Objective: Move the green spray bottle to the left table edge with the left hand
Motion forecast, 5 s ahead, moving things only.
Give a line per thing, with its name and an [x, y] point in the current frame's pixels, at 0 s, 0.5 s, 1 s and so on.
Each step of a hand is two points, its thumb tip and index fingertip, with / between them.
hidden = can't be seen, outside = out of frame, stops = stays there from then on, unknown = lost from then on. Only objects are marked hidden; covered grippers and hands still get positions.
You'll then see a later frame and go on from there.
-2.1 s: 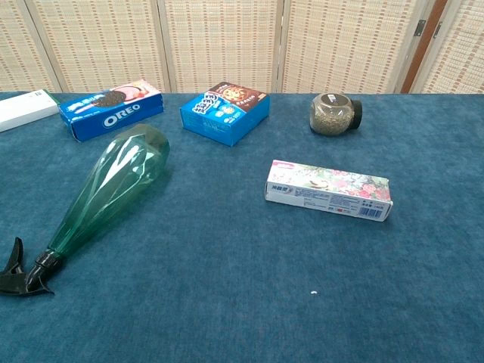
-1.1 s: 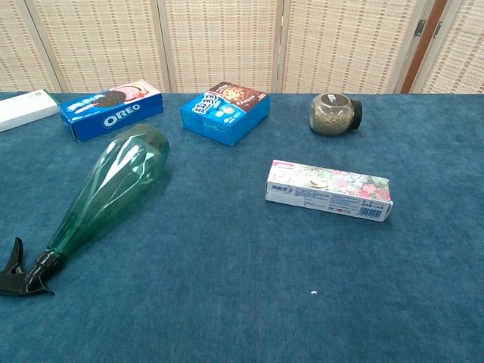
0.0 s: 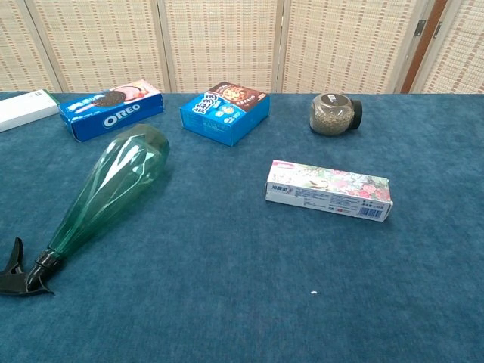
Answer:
green spray bottle: [98, 200] [98, 200] [98, 200] [98, 200] [98, 200] [98, 200] [98, 200] [98, 199] [97, 197] [78, 196] [62, 196]
left robot hand: outside [2, 130]/[60, 120] [30, 123]/[110, 121] [74, 126]/[145, 127] [108, 132]/[171, 133] [129, 138]/[187, 141] [139, 145]/[188, 155] [135, 146]/[176, 161] [126, 144]/[162, 160] [107, 138]/[141, 154] [86, 136]/[120, 150]

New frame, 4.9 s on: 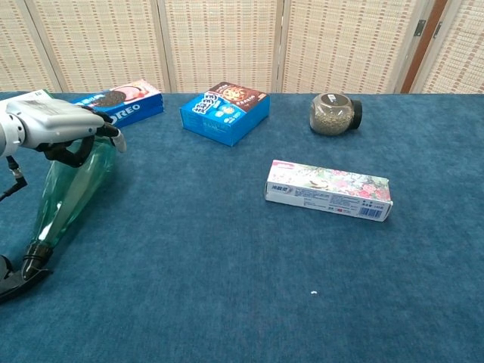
green spray bottle: [64, 196] [48, 196] [39, 199] [39, 199] [39, 199] [39, 199] [39, 199] [41, 199] [52, 199] [67, 199] [67, 200]
left robot hand: [89, 136]/[123, 150] [67, 135]/[97, 149] [51, 134]/[82, 148] [51, 132]/[93, 125] [19, 174]/[79, 112] [2, 193]/[62, 125] [0, 206]/[53, 139] [9, 212]/[70, 148] [31, 214]/[93, 148] [51, 217]/[112, 149] [60, 222]/[122, 151]

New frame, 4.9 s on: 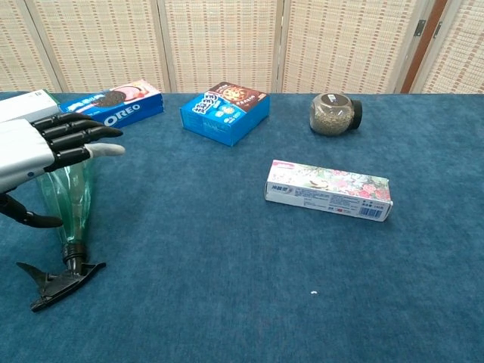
green spray bottle: [67, 200] [67, 200] [70, 199] [86, 192] [100, 186] [104, 180] stops
left robot hand: [61, 222]/[123, 150] [53, 220]/[118, 153] [59, 222]/[124, 159] [83, 217]/[147, 157] [107, 209]/[167, 147] [118, 200]/[177, 138] [84, 195]/[148, 134] [58, 195]/[126, 139] [60, 162]/[113, 141] [54, 140]/[107, 137] [56, 139]/[107, 136]

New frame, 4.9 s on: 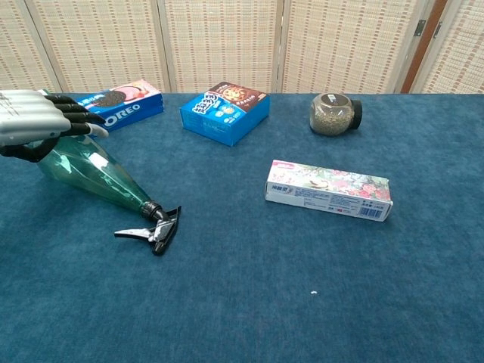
green spray bottle: [104, 180] [104, 180] [98, 179] [86, 181] [68, 188] [44, 200] stops
left robot hand: [56, 138]/[107, 135] [53, 142]/[104, 139] [43, 145]/[97, 140] [33, 145]/[84, 144] [23, 144]/[59, 153] [11, 143]/[21, 165] [11, 133]/[41, 144] [10, 160]/[64, 130] [26, 201]/[86, 145] [38, 217]/[91, 167] [38, 222]/[83, 184]

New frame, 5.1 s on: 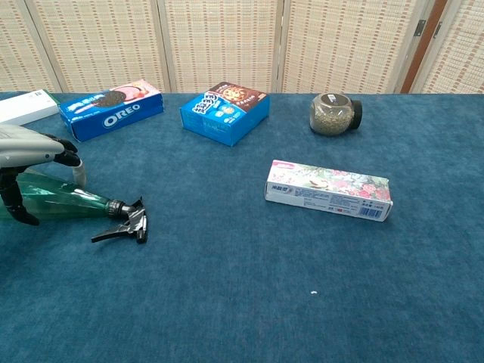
green spray bottle: [42, 197] [30, 206] [25, 207] [25, 203] [32, 186] [42, 156] [21, 122] [4, 117] [0, 126] [0, 131] [0, 140]
left robot hand: [38, 223]/[81, 187] [34, 226]/[65, 194] [29, 227]/[61, 195] [29, 225]/[60, 193] [42, 206]/[67, 169] [57, 165]/[67, 121] [27, 121]/[15, 78] [7, 116]/[0, 79] outside outside outside

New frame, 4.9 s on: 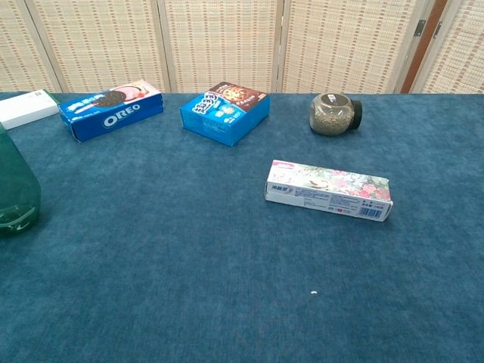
green spray bottle: [0, 139] [0, 142] [0, 147] [0, 153] [0, 155] stops

